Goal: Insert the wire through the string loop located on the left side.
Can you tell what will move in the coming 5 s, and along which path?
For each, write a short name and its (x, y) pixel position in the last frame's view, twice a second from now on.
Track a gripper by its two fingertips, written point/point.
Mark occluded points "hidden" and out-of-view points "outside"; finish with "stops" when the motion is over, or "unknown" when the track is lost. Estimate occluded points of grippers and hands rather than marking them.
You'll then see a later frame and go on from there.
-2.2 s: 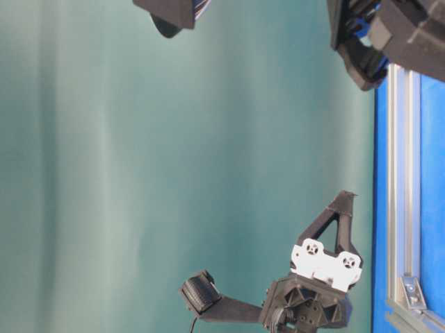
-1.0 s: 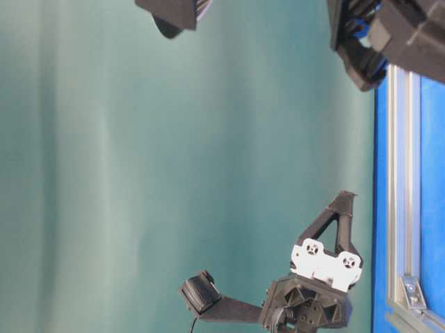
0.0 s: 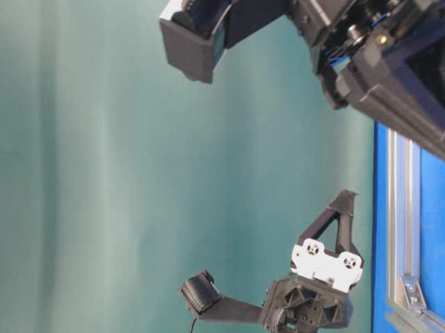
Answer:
left gripper: (352, 192)/(348, 190) (352, 192)/(348, 190) (352, 192)/(348, 190) (352, 192)/(348, 190) (352, 192)/(348, 190) (352, 192)/(348, 190) (352, 192)/(348, 190) (352, 192)/(348, 190) (352, 192)/(348, 190) (356, 230)/(352, 228) outside

